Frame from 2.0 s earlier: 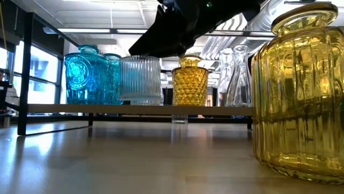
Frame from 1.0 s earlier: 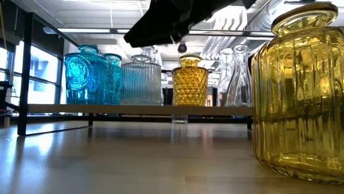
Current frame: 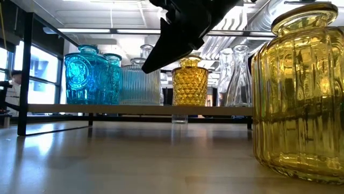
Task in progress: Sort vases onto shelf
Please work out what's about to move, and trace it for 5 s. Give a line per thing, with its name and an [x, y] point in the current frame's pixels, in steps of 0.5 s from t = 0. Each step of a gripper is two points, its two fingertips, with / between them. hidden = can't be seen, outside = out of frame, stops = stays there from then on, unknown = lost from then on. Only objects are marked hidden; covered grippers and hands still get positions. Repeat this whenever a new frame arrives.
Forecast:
amber fluted glass vase: [305, 97] [305, 97] [304, 97] [303, 97] [297, 68] [261, 42] [203, 51] [199, 60] [195, 69] [191, 75] [190, 75]
robot's right gripper: [143, 73]/[143, 73] outside outside [338, 3]/[275, 47] [316, 39]/[285, 54] outside [199, 24]/[197, 30] [192, 47]/[193, 50] [190, 52]/[192, 54] [188, 52]/[191, 54] [186, 52]/[190, 54]

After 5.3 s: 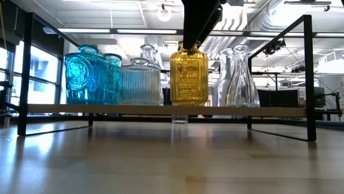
robot's left gripper: outside outside outside outside outside outside outside outside [153, 5]/[153, 5] [159, 30]/[159, 30] [160, 40]/[160, 40]
robot's right gripper: [186, 52]/[190, 54] [189, 52]/[193, 55] [189, 57]/[194, 59] [189, 57]/[195, 59] [190, 48]/[196, 51] [218, 12]/[218, 14] outside [203, 2]/[203, 2] [192, 44]/[192, 44] [191, 75]/[191, 75] [180, 89]/[186, 91]

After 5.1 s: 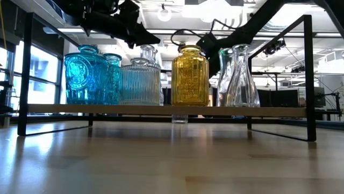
clear fluted glass vase: [180, 109] [180, 109] [180, 109] hidden hidden [228, 1] hidden [331, 59] [293, 98] [274, 101] [280, 101]
robot's left gripper: [160, 40]/[160, 40] [159, 43]/[159, 43] [159, 44]/[159, 44] [158, 42]/[158, 42] [156, 33]/[156, 33] [156, 33]/[156, 33] [159, 29]/[159, 29] [162, 19]/[162, 19] [163, 12]/[163, 12] stops
robot's right gripper: [179, 91]/[186, 93] [177, 98]/[184, 99] [178, 101]/[181, 101] [179, 86]/[182, 87] [195, 31]/[198, 33] outside outside outside [271, 51]/[267, 61] [268, 55]/[263, 69] [277, 51]/[268, 69]

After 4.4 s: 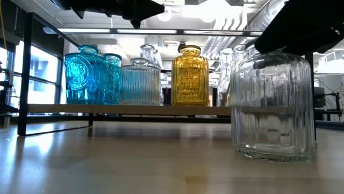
clear fluted glass vase: [273, 101] [279, 101] [285, 100] [289, 100] [289, 100] [289, 100] [288, 100] [274, 69] [255, 60] [251, 75] [253, 76]
robot's left gripper: [163, 9]/[163, 9] [164, 10]/[164, 10] [164, 8]/[164, 8] [164, 9]/[164, 9] [163, 13]/[163, 13] stops
robot's right gripper: [263, 58]/[260, 71] [278, 51]/[269, 68] [278, 52]/[264, 74] [276, 11]/[259, 41] outside/[252, 29] [299, 27]/[263, 58] [286, 54]/[262, 68] [280, 15]/[264, 31] [248, 33]/[241, 36] [247, 52]/[240, 54] [255, 54]/[244, 55]

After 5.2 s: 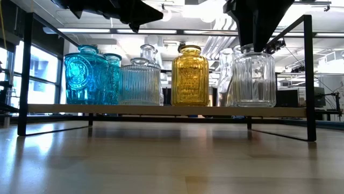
robot's left gripper: [162, 15]/[162, 15] [162, 15]/[162, 15] [159, 8]/[159, 8] outside outside outside outside outside [117, 2]/[117, 2] [105, 7]/[105, 7] [101, 20]/[101, 20]
robot's right gripper: [257, 54]/[247, 55] [263, 54]/[252, 54] [258, 34]/[247, 37] [235, 2]/[232, 4] outside outside outside outside [254, 10]/[254, 10] [266, 17]/[266, 17] [266, 37]/[266, 37]

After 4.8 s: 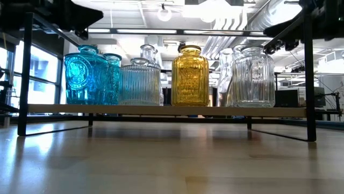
robot's left gripper: [103, 14]/[103, 14] [97, 27]/[97, 27] [92, 37]/[92, 37] [91, 47]/[91, 47] [92, 49]/[92, 49] [93, 48]/[93, 48] [95, 55]/[95, 55] [96, 60]/[96, 60] stops
robot's right gripper: [265, 30]/[265, 30] [267, 42]/[267, 42] [266, 47]/[266, 47] [266, 50]/[266, 50] [265, 55]/[265, 55] stops

